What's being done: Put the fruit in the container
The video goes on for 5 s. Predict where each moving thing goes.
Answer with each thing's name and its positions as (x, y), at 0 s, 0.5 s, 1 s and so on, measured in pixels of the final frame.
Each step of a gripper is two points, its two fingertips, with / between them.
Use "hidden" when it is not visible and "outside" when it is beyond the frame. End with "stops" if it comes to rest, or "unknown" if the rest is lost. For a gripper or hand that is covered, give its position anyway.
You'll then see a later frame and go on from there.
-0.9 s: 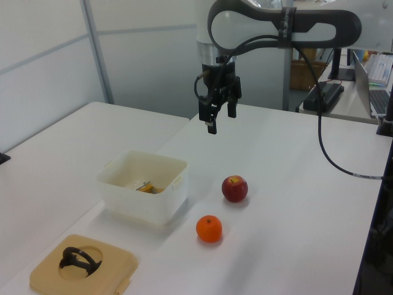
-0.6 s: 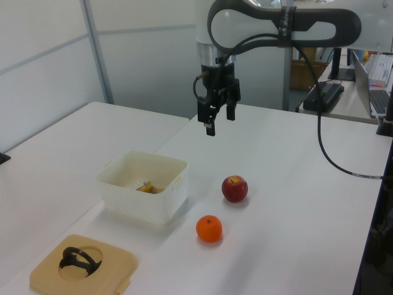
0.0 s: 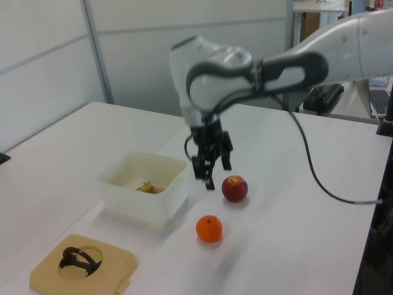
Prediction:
orange: (209, 229) (209, 229) (209, 229) (197, 198) (171, 169) (153, 171) (158, 198) stops
gripper: (227, 171)/(211, 189) (224, 198)/(211, 219) (214, 217)/(201, 238) (211, 214)/(200, 232) (182, 152)/(168, 168) (159, 166)/(142, 179) (186, 160)/(167, 177) (228, 157)/(220, 176) (232, 181)/(227, 200) (239, 175)/(233, 193) (242, 175)/(236, 190)

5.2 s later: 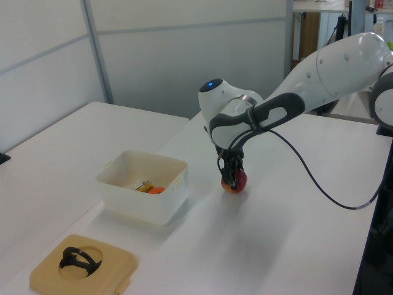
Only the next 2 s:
red apple: (234, 180) (196, 138) (150, 155) (163, 178) (165, 182)
gripper: (241, 174)/(235, 188) (206, 133)/(196, 148) (160, 153)/(145, 165) (180, 149)/(161, 164) (232, 123)/(213, 139)

